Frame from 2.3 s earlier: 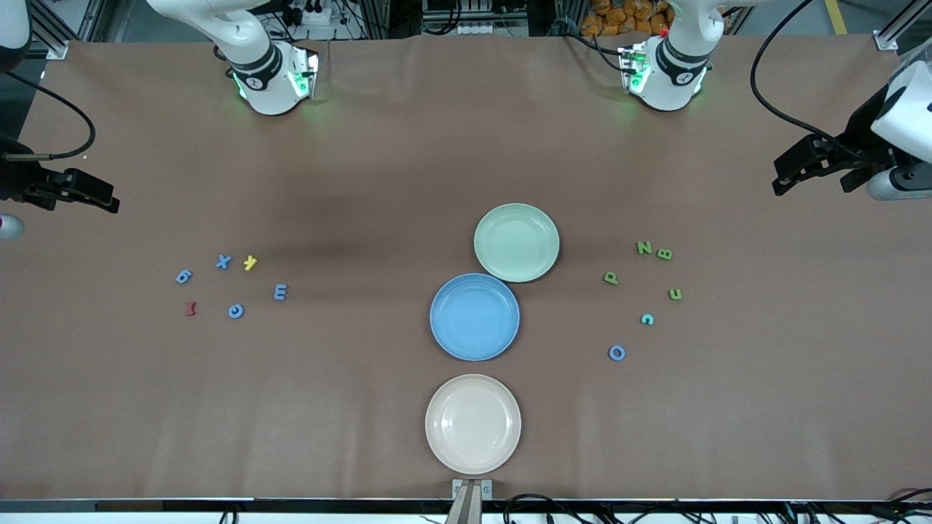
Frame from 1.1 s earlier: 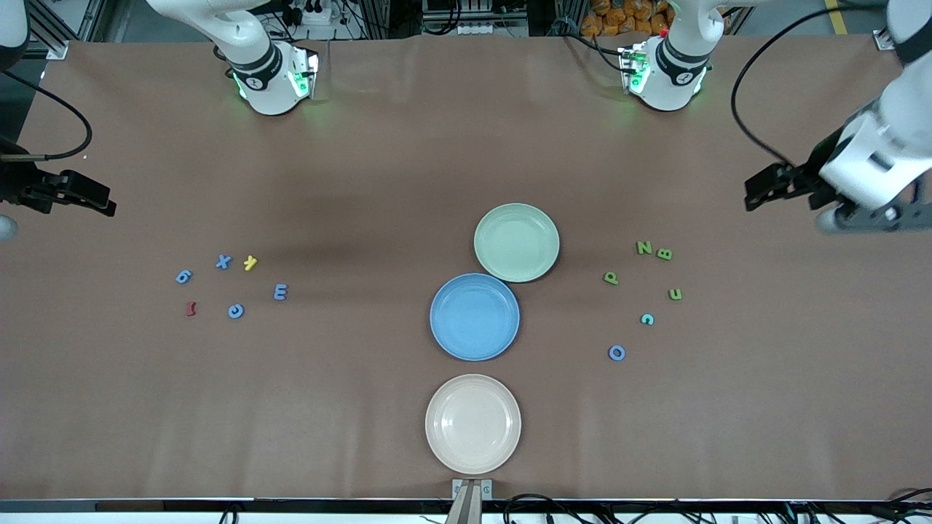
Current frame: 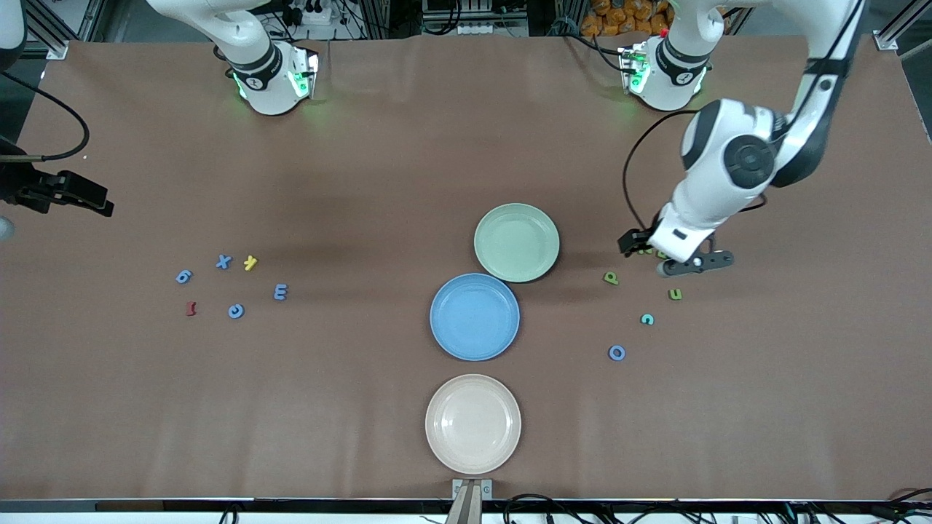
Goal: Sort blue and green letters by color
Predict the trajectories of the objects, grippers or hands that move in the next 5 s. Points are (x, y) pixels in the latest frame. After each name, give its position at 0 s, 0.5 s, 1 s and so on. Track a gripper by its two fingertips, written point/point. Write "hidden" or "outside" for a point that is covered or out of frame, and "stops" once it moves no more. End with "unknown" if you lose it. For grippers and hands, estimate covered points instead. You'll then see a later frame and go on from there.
robot's left gripper: (627, 254)/(668, 247) (604, 269)/(637, 253) (600, 271)/(625, 251) (604, 275)/(623, 250) (610, 289)/(625, 260) (609, 297)/(623, 266) (599, 304)/(613, 273) (600, 303)/(613, 272) (600, 300)/(613, 270) (605, 294)/(611, 280) (605, 292)/(610, 283)
robot's right gripper: (52, 208)/(110, 211) (56, 209)/(113, 211) (63, 216)/(119, 218) (114, 263)/(163, 264) (175, 282)/(218, 283) (212, 285)/(251, 288) (247, 295)/(284, 299) (261, 294)/(297, 296) (264, 290)/(299, 293) (265, 290)/(296, 292) (274, 291)/(286, 292)

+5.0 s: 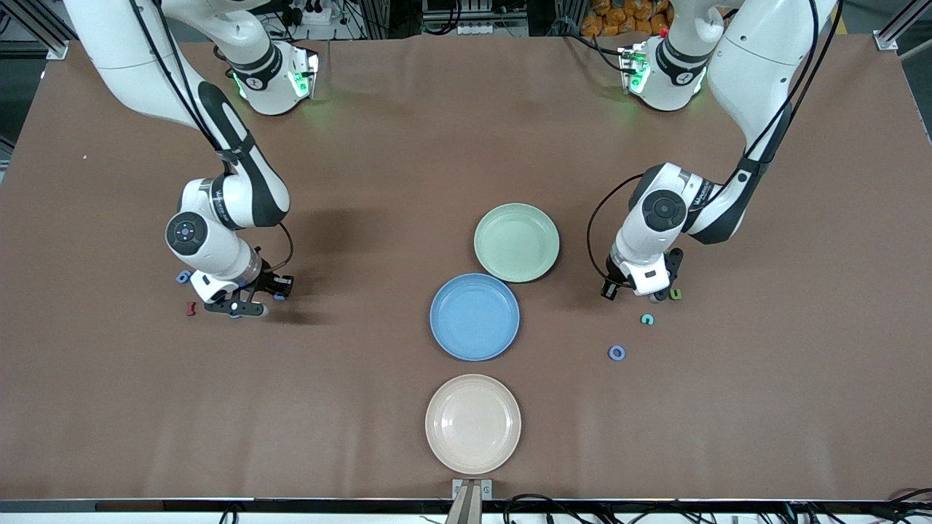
blue letter E: (280, 294) (280, 295) (300, 300) (335, 305) (391, 306) (424, 307) hidden hidden (469, 310) stops
robot's left gripper: (605, 292)/(610, 283) (591, 296)/(596, 287) (571, 290)/(576, 281) (530, 267)/(536, 258) (493, 235)/(500, 228) (489, 239)/(509, 220) (533, 271)/(555, 246) (562, 276)/(589, 253) (596, 267)/(627, 251) (614, 256)/(647, 246) (616, 253)/(650, 244)
robot's right gripper: (274, 291)/(286, 292) (274, 294)/(284, 294) (286, 301)/(296, 303) (338, 302)/(349, 305) (400, 305)/(411, 307) (437, 304)/(448, 305) (458, 301)/(469, 301) (456, 300)/(480, 300) (411, 306)/(451, 306) (305, 317)/(348, 315) (212, 333)/(257, 331)

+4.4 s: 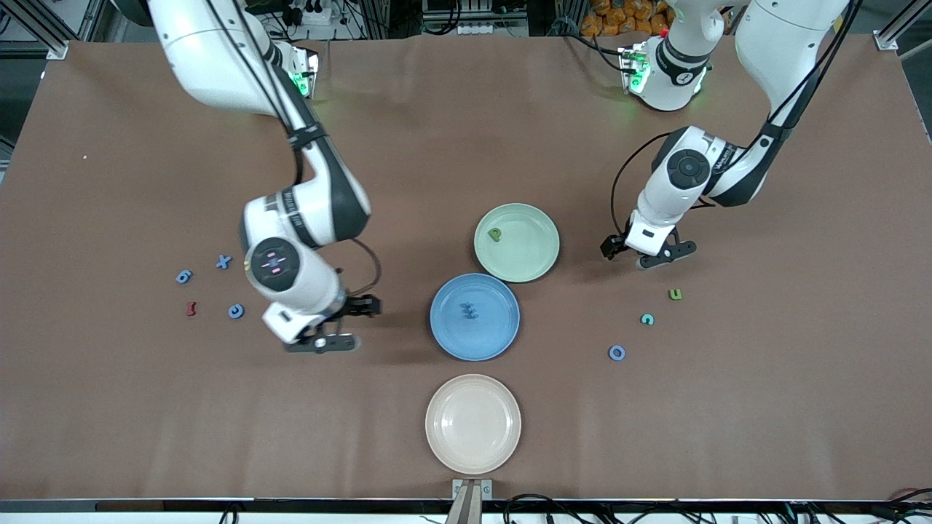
green letter N: hidden hidden hidden (644, 247) (644, 253) (606, 245) (567, 237) (532, 232) (520, 247) stops
robot's left gripper: (609, 258)/(642, 246) (616, 254)/(650, 244) (625, 253)/(659, 244) (627, 254)/(654, 247) (635, 255)/(648, 251) (611, 258)/(623, 254) (551, 245)/(562, 240) (525, 231)/(543, 225) (543, 241)/(577, 229) (604, 271)/(638, 259) (644, 287)/(679, 278)
robot's right gripper: (331, 315)/(373, 313) (234, 329)/(279, 329) (172, 338)/(217, 335) (182, 319)/(224, 318) (201, 308)/(241, 307) (205, 304)/(243, 305) (213, 304)/(250, 305) (217, 307)/(250, 309) (230, 310)/(245, 310) (230, 311)/(243, 312) (229, 318)/(243, 318)

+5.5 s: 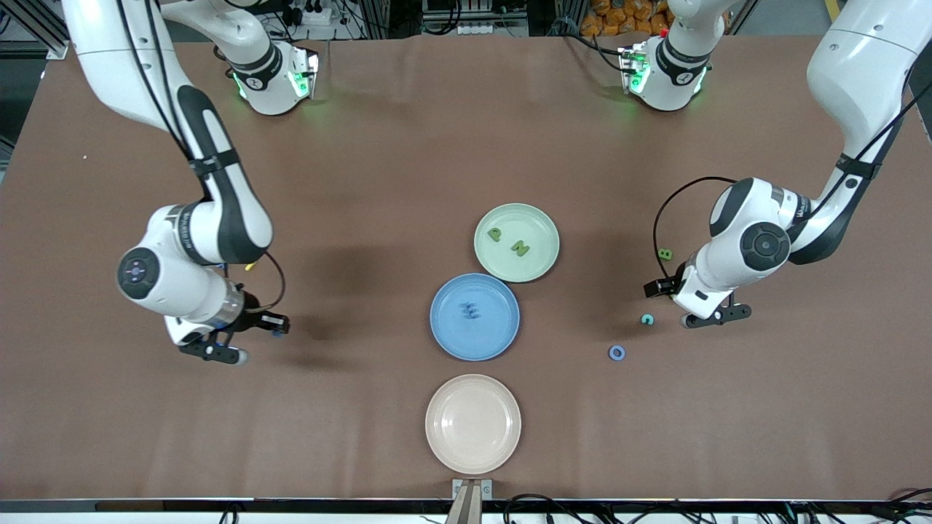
green letter U: hidden hidden hidden hidden (674, 294) (674, 294) (674, 294) hidden hidden hidden (520, 229)
blue letter G: (275, 329) (344, 328) (393, 326) (429, 322) (451, 317) (459, 317) stops
robot's left gripper: (653, 294)/(690, 286) (655, 296)/(693, 290) (663, 299)/(699, 294) (660, 297)/(696, 292) (657, 294)/(691, 290) (668, 296)/(681, 294) (669, 296)/(679, 295) (622, 289)/(632, 286) (567, 255)/(577, 252) (541, 229)/(552, 226) (526, 219)/(556, 209)
robot's right gripper: (272, 326)/(285, 328) (339, 325)/(353, 328) (391, 326)/(406, 328) (429, 317)/(443, 317) (447, 314)/(461, 315) (446, 308)/(471, 313) (405, 318)/(442, 322) (331, 326)/(371, 324) (217, 313)/(262, 308) (140, 297)/(188, 297) (145, 284)/(191, 285)

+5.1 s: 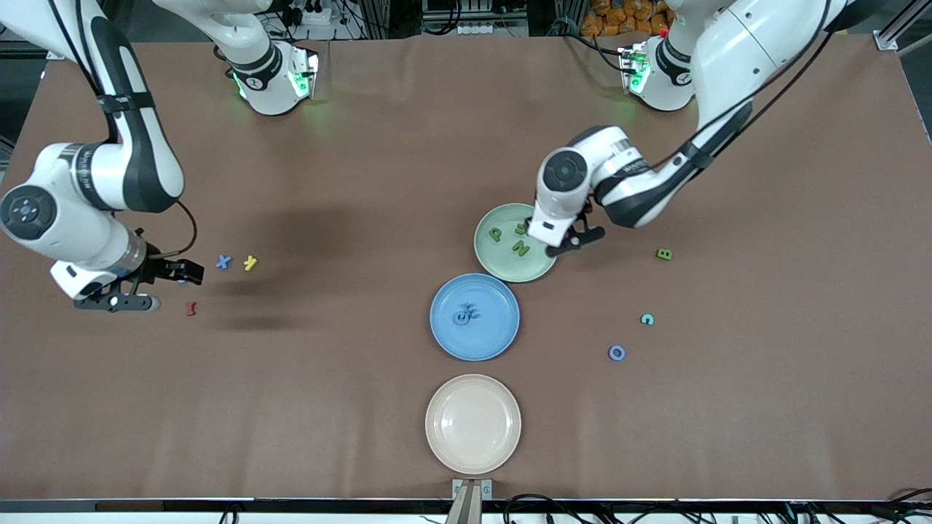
robot's left gripper: (538, 230)/(572, 216) (580, 253)/(616, 240) (590, 246)/(625, 235) (619, 254)/(655, 243) (667, 262)/(702, 251) (676, 259)/(712, 250) (681, 257)/(712, 241) (677, 243)/(706, 221) (670, 240)/(697, 214) (668, 243)/(690, 213) (662, 256)/(679, 226)
robot's right gripper: (154, 280)/(197, 281) (167, 270)/(207, 273) (181, 264)/(218, 266) (190, 261)/(227, 264) (196, 260)/(231, 263) (202, 262)/(235, 264) (214, 264)/(228, 265) (216, 264)/(227, 265) (213, 272)/(224, 273) (203, 284)/(215, 285) (240, 300)/(251, 301)

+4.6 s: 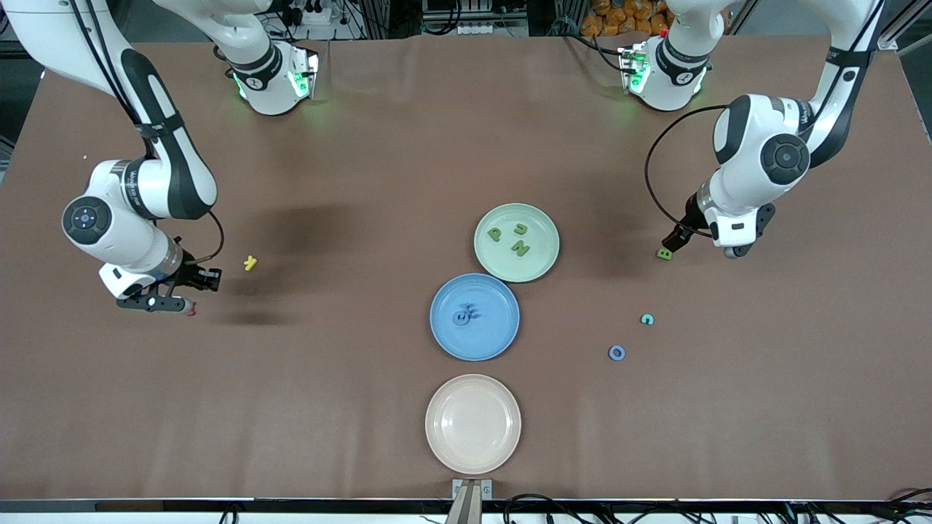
green letter B: (664, 253) (664, 253) (664, 253) (664, 253) (664, 253) (664, 253) (663, 257) (659, 264) (642, 272) (598, 275) (548, 267)
robot's left gripper: (667, 245)/(689, 215) (664, 257)/(680, 227) (664, 255)/(675, 225) (666, 262)/(676, 230) (662, 275)/(671, 243) (661, 275)/(669, 243) (662, 273)/(666, 255) (664, 270)/(666, 259) (650, 288)/(653, 278) (584, 286)/(589, 277) (515, 250)/(521, 242)
robot's right gripper: (203, 287)/(215, 287) (246, 303)/(257, 304) (313, 316)/(324, 318) (377, 324)/(388, 327) (421, 320)/(431, 323) (445, 308)/(456, 312) (432, 303)/(462, 319) (364, 312)/(401, 320) (269, 328)/(311, 326) (158, 331)/(204, 329) (95, 318)/(140, 331)

